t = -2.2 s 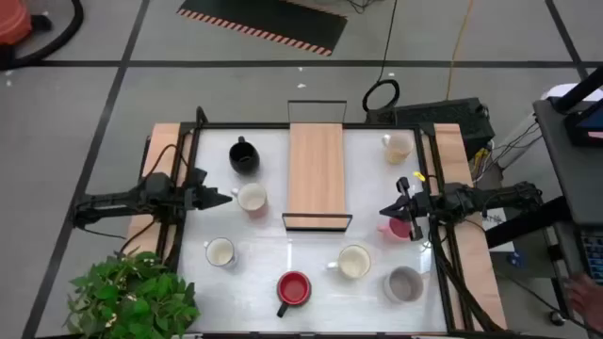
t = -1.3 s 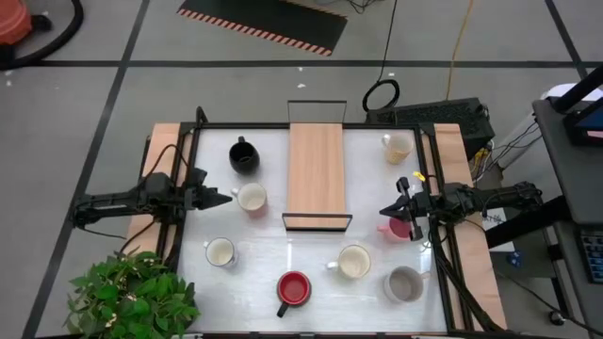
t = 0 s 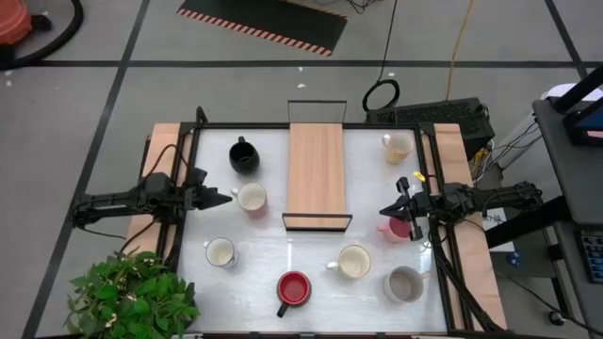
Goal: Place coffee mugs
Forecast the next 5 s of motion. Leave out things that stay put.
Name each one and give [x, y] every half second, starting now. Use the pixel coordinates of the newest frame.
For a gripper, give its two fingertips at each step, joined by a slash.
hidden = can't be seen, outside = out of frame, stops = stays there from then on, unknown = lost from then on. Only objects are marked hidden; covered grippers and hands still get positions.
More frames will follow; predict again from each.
robot's right gripper: [379, 214]/[379, 214] [379, 214]/[379, 214] [379, 214]/[379, 214] [379, 214]/[379, 214] [379, 214]/[379, 214] [382, 208]/[382, 208] [389, 184]/[389, 184] [390, 175]/[390, 175] [382, 154]/[382, 154] [381, 136]/[381, 136] [381, 113]/[381, 113]

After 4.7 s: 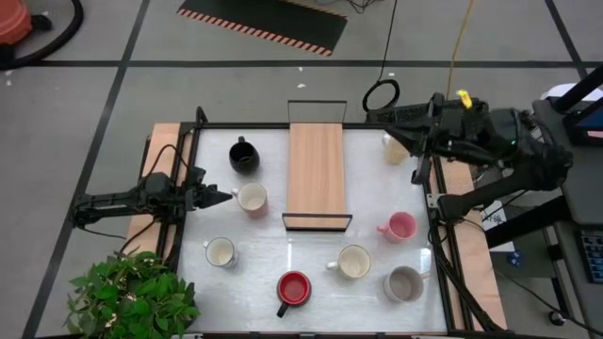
robot's left gripper: [233, 197]/[233, 197] [233, 196]/[233, 196] [233, 195]/[233, 195] [228, 189]/[228, 189] [219, 184]/[219, 184] [218, 182]/[218, 182] [219, 182]/[219, 182] [219, 182]/[219, 182] [210, 168]/[210, 168] [222, 152]/[222, 152] [232, 126]/[232, 126]
robot's right gripper: [385, 125]/[385, 125] [369, 117]/[369, 117] [349, 119]/[349, 119] [354, 135]/[354, 135] [375, 121]/[375, 121] [378, 117]/[380, 116] [377, 117]/[380, 116] [375, 114]/[378, 114] [378, 117]/[380, 116] [378, 116]/[381, 116] [377, 120]/[385, 118]

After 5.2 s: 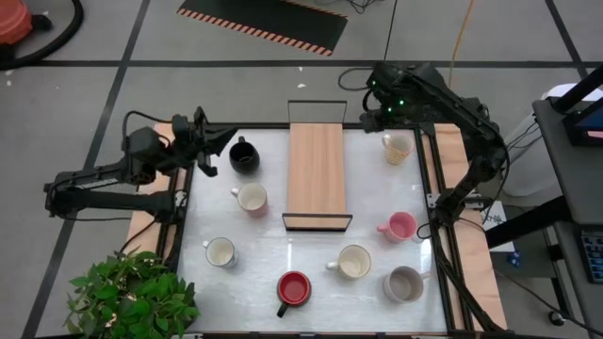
beige mug: [398, 148] [398, 148] [398, 148] [398, 148] [398, 148] [403, 150] [401, 148] [363, 136] [331, 136] [333, 125] [334, 118]
robot's left gripper: [238, 126]/[239, 127] [240, 125]/[241, 131] [239, 121]/[241, 133] [254, 128]/[257, 142] [278, 142]/[283, 156] [280, 138]/[287, 152] [279, 144]/[287, 157] [279, 138]/[286, 151] [268, 132]/[275, 144] [264, 136]/[271, 147] [264, 136]/[271, 148]
robot's right gripper: [376, 131]/[391, 127] [387, 157]/[404, 147] [392, 161]/[405, 147] [382, 152]/[392, 137] [389, 158]/[399, 144] [399, 162]/[403, 156] [397, 156]/[398, 156] [365, 143]/[365, 143] [329, 151]/[329, 151] [335, 132]/[336, 132] [333, 126]/[333, 126]

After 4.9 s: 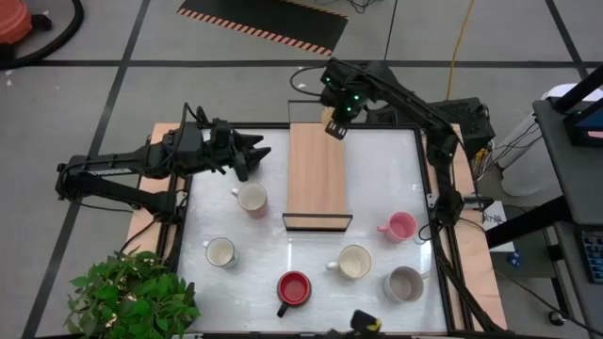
beige mug: [334, 117] [334, 121] [335, 124] [335, 126] stops
robot's left gripper: [264, 136]/[271, 148] [262, 134]/[270, 145] [263, 134]/[272, 144] [266, 135]/[275, 146] [266, 135]/[275, 146] [264, 146]/[273, 155] [252, 157]/[260, 166] [241, 158]/[248, 165] [240, 162]/[250, 173] [240, 157]/[251, 171] [246, 154]/[254, 170]
robot's right gripper: [336, 123]/[336, 123] [331, 133]/[332, 133] [336, 132]/[336, 132] [338, 130]/[338, 128] [333, 135]/[334, 127] [325, 135]/[327, 121] [310, 125]/[317, 112] [311, 123]/[319, 112] [309, 130]/[319, 120] stops

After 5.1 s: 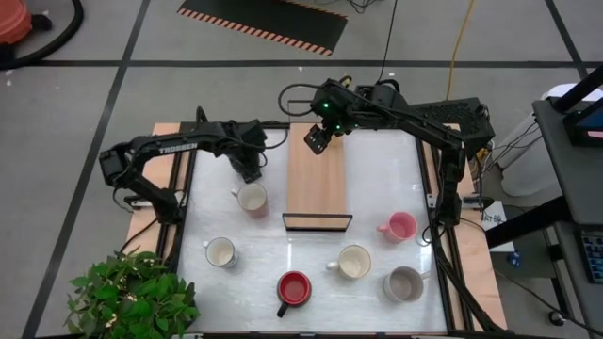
black mug: [244, 157] [244, 157] [258, 140] [276, 118] [295, 115] [301, 120] [302, 126] [303, 129] [305, 132] stops
robot's left gripper: [247, 155]/[255, 170] [252, 166]/[254, 171] [271, 142]/[272, 142] [290, 118]/[290, 118] [310, 125]/[311, 126] [310, 123]/[311, 124] [314, 133]/[315, 134] [319, 132]/[321, 133] [315, 136]/[318, 137] [309, 132]/[320, 137] [305, 122]/[317, 129]
robot's right gripper: [312, 134]/[322, 124] [311, 137]/[321, 127] [313, 139]/[322, 128] [352, 106]/[363, 96] [374, 111]/[383, 103] [375, 129]/[384, 122] [381, 125]/[389, 118] [382, 124]/[390, 116] [383, 121]/[391, 113] [383, 122]/[391, 114] [372, 127]/[380, 118]

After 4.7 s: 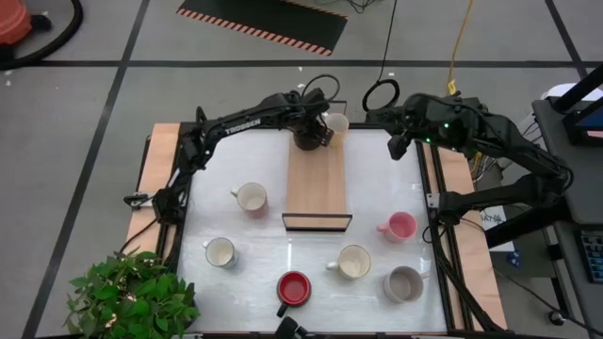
robot's left gripper: [308, 130]/[320, 136] [295, 116]/[308, 123] [270, 113]/[283, 123] [261, 122]/[272, 133] [242, 130]/[253, 137] [232, 132]/[239, 136] [237, 139]/[243, 143] [245, 162]/[250, 168] [240, 175]/[245, 197] stops
robot's right gripper: [381, 123]/[390, 115] [365, 128]/[372, 120] [361, 120]/[361, 119] [357, 118]/[357, 118] [347, 120]/[347, 120] [343, 116]/[343, 116] [354, 106]/[354, 106] [365, 122]/[365, 122] [355, 153]/[355, 153] [371, 210]/[372, 209] [394, 232]/[396, 226]

